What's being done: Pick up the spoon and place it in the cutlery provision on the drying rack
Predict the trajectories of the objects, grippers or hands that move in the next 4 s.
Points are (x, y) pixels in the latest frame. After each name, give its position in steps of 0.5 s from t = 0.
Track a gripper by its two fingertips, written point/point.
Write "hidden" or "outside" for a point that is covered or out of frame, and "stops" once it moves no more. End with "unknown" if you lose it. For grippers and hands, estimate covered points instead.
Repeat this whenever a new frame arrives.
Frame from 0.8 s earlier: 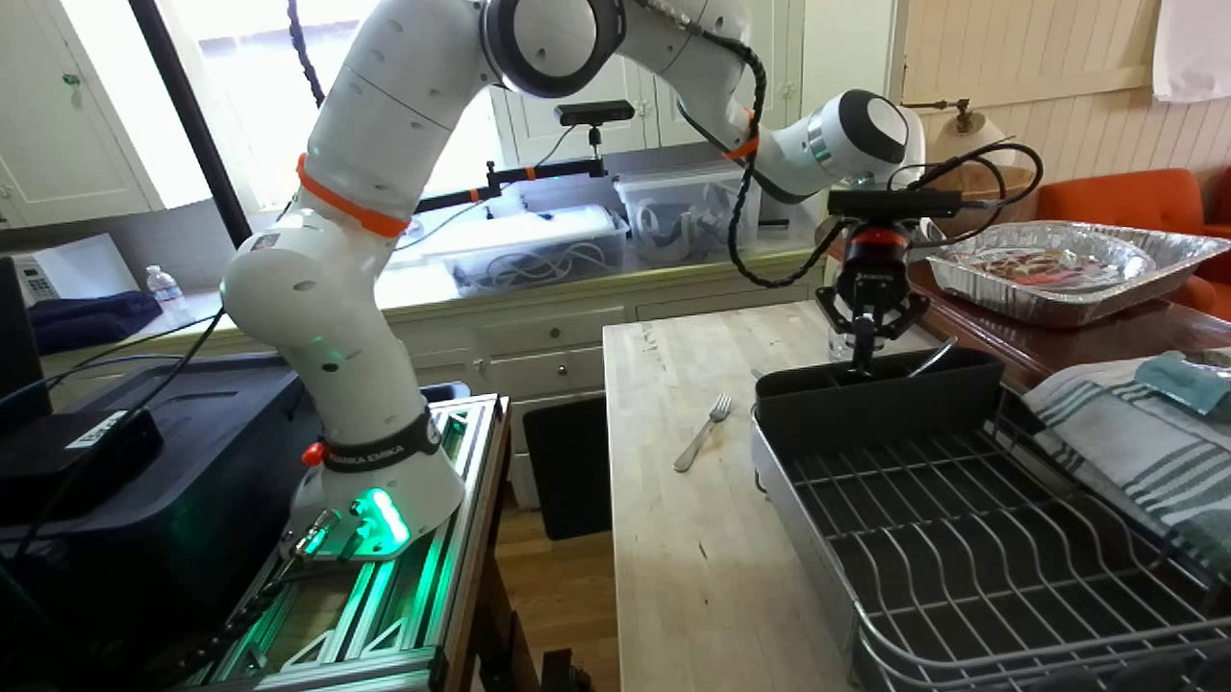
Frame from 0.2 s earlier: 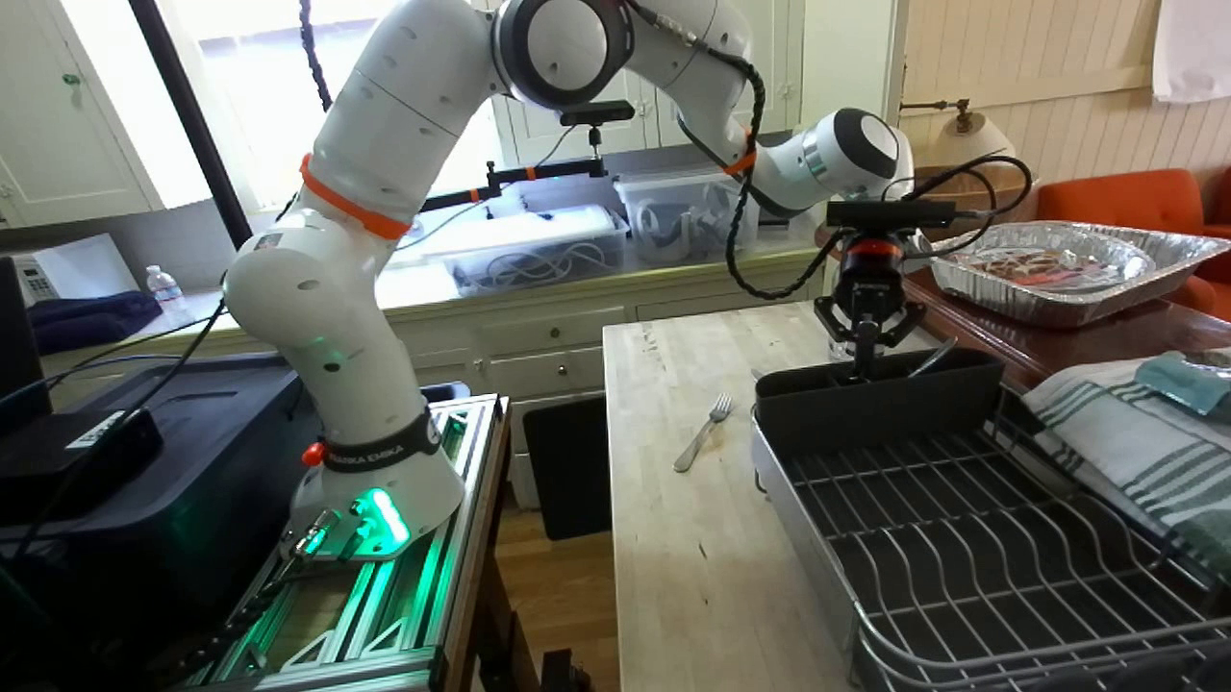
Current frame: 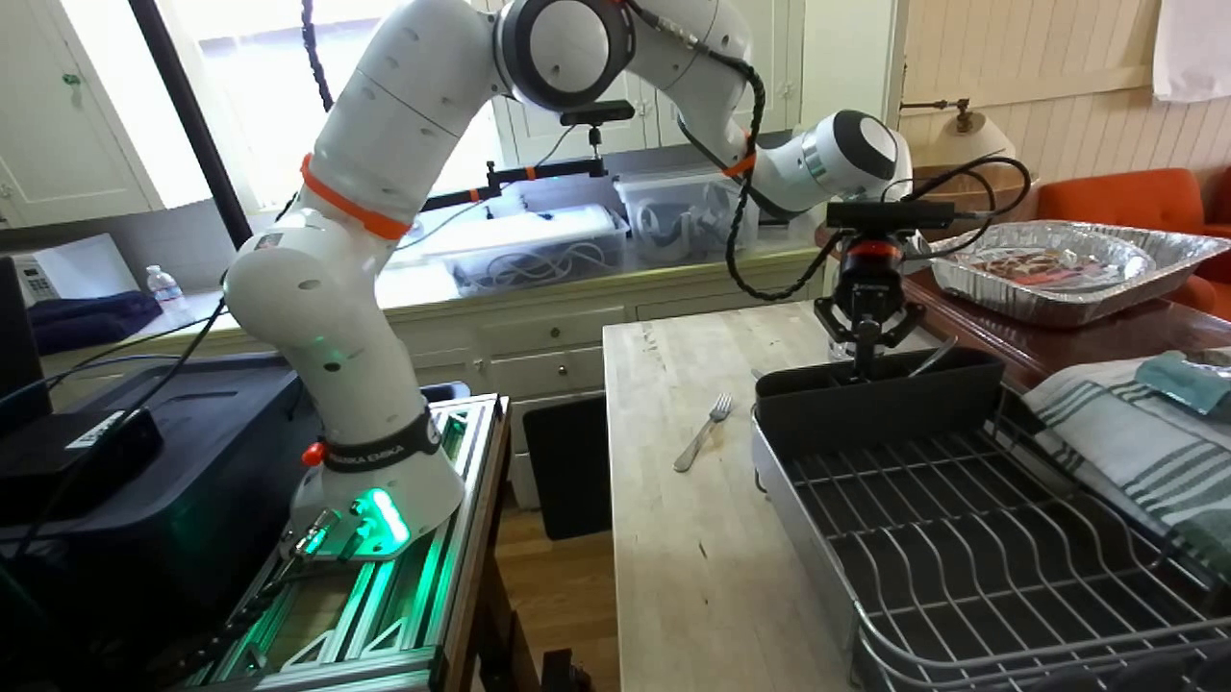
gripper: (870, 374)/(863, 374) (873, 375)/(853, 373) (897, 361)/(833, 357) (909, 335)/(833, 333) (901, 292)/(826, 296) (855, 264)/(789, 267) (831, 262)/(774, 267) (785, 281)/(739, 277) (746, 290)/(711, 279)

